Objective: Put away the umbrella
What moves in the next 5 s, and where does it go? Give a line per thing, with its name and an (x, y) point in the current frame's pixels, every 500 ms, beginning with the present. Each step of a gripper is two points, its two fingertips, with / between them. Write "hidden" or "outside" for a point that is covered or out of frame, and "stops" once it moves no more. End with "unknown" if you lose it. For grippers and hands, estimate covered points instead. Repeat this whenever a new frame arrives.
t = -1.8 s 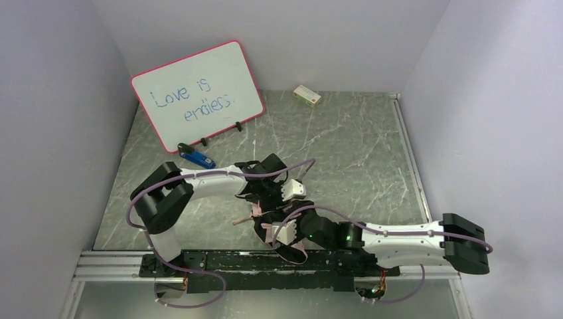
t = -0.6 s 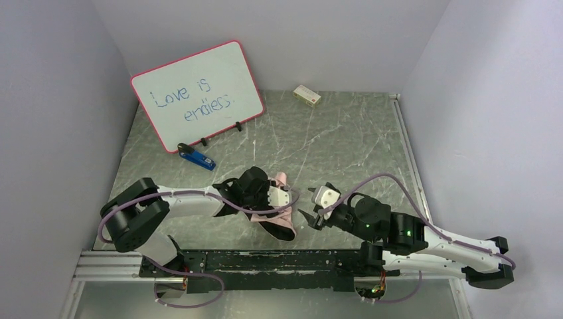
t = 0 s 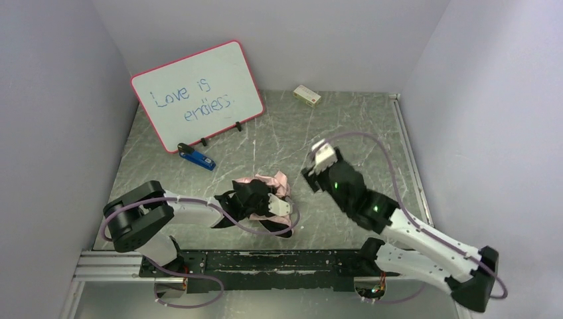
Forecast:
pink folding umbrella: (267, 201) (267, 201) (266, 203) (266, 203) (265, 203) (265, 203) (263, 202) (265, 202) (264, 206) (264, 210) (267, 213)
robot's left gripper: (265, 184)/(265, 191) (268, 186)/(268, 192) (269, 188)/(268, 193) (268, 188)/(268, 194) (269, 189)/(268, 194) (269, 185)/(268, 198) (259, 184)/(266, 207) (238, 173)/(258, 196) (213, 143)/(237, 154) (231, 149)/(250, 164) (247, 167)/(257, 184)
robot's right gripper: (308, 170)/(326, 158) (284, 166)/(296, 150) (281, 185)/(285, 166) (280, 200)/(280, 182) (279, 208)/(280, 193) (279, 204)/(279, 197) (279, 202)/(279, 195) (281, 200)/(282, 193) (283, 200)/(284, 191) (285, 201)/(286, 193) (288, 203)/(288, 196)

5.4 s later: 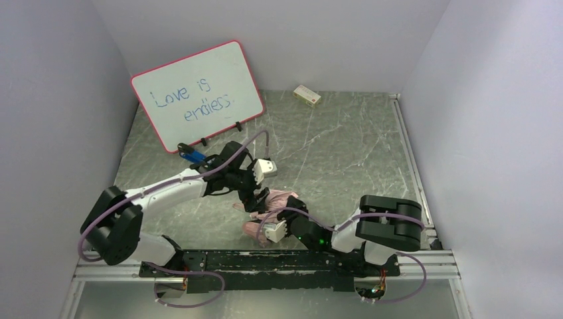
pink folding umbrella: (270, 216) (271, 217) (272, 218) (274, 219) (276, 219) (277, 216) (274, 210) (270, 205) stops
robot's left gripper: (261, 189)/(266, 209) (260, 197)/(265, 216) (265, 204)/(268, 219) (268, 209)/(269, 219) (270, 210)/(271, 220) (269, 204)/(270, 214) (265, 199)/(267, 210) (257, 192)/(259, 202) stops
robot's right gripper: (289, 203)/(289, 197) (289, 204)/(289, 198) (289, 204)/(288, 198) (290, 206)/(290, 198) (292, 219)/(292, 203) (293, 220)/(297, 201) (293, 203)/(304, 187) (298, 203)/(313, 200) (309, 191)/(324, 192) (305, 203)/(318, 203) (302, 203)/(310, 203)

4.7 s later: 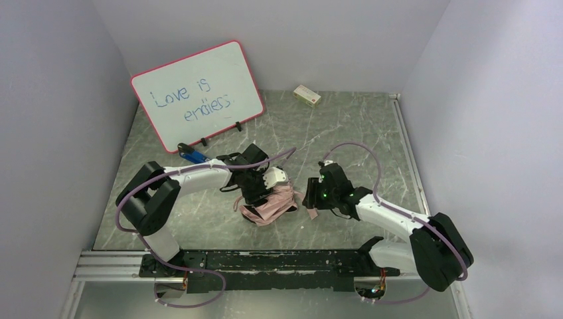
pink folding umbrella: (270, 204) (270, 204) (270, 201) (269, 199) (268, 197) (266, 194) (265, 190) (262, 186) (261, 184) (261, 183) (259, 180)
robot's left gripper: (257, 192)/(259, 202) (257, 192)/(259, 202) (257, 191)/(259, 201) (257, 187)/(260, 197) (257, 186)/(260, 195) (254, 182)/(258, 192) (251, 177)/(255, 186) (248, 171)/(253, 180) (248, 171)/(253, 180) (247, 169)/(252, 178) (244, 164)/(249, 174)
robot's right gripper: (304, 202)/(315, 202) (303, 203)/(307, 203) (306, 199)/(306, 199) (299, 225)/(299, 225) (292, 245)/(292, 245) (294, 258)/(295, 258) (296, 258)/(296, 258) (295, 244)/(295, 244) (276, 237)/(276, 237) (284, 243)/(285, 243) (292, 232)/(307, 227)

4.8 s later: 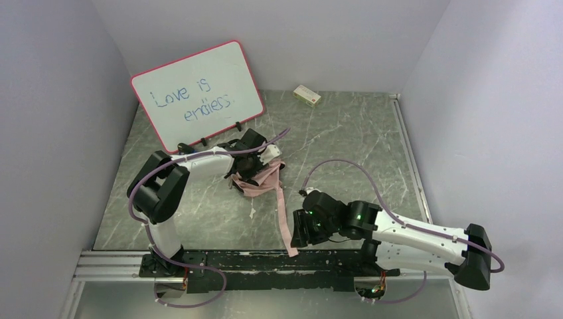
pink folding umbrella: (259, 180) (259, 180) (260, 180) (260, 178) (260, 176) (260, 168) (260, 167) (262, 167) (263, 169) (265, 170) (267, 173)
robot's right gripper: (292, 244)/(303, 241) (288, 204)/(304, 202) (285, 195)/(297, 195) (284, 197)/(295, 196) (283, 201)/(293, 199) (282, 204)/(292, 201) (280, 193)/(287, 192) (276, 191)/(278, 193) (278, 192)/(278, 192) (280, 199)/(280, 199) (284, 213)/(284, 213)

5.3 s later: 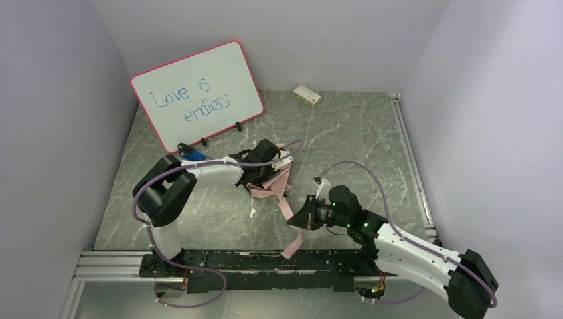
pink folding umbrella: (268, 175) (269, 175) (270, 175) (271, 174) (272, 172) (272, 161) (272, 161) (275, 163) (287, 170) (298, 176) (297, 178)
robot's left gripper: (254, 164)/(260, 174) (254, 164)/(260, 174) (255, 164)/(260, 173) (256, 162)/(261, 171) (257, 161)/(262, 170) (254, 155)/(259, 164) (255, 155)/(260, 164) (261, 156)/(264, 165) (283, 163)/(284, 172) (290, 169)/(289, 177) (290, 170)/(289, 178)
robot's right gripper: (288, 223)/(288, 223) (288, 237)/(288, 237) (287, 248)/(287, 248) (282, 250)/(282, 250) (289, 259)/(289, 259) (297, 265)/(301, 264) (298, 226)/(306, 226) (321, 166)/(331, 170) (318, 133)/(332, 132) (305, 141)/(312, 129) (303, 166)/(308, 153)

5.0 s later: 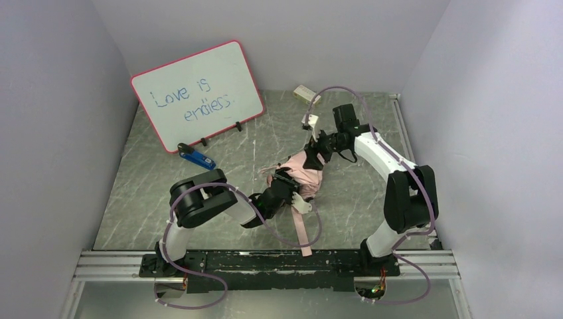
pink folding umbrella: (296, 178) (296, 185) (296, 186) (294, 187) (290, 188) (287, 190) stops
robot's left gripper: (290, 170)/(289, 178) (290, 173)/(289, 179) (289, 172)/(287, 182) (284, 166)/(288, 190) (234, 153)/(254, 172) (236, 144)/(256, 161) (257, 143)/(271, 164) (269, 165)/(278, 185) (283, 173)/(289, 191) (287, 179)/(290, 195) (290, 189)/(291, 195)
robot's right gripper: (303, 167)/(308, 154) (297, 183)/(303, 170) (297, 185)/(300, 181) (297, 185)/(300, 180) (294, 185)/(296, 178) (291, 187)/(292, 178) (291, 192)/(291, 183) stops

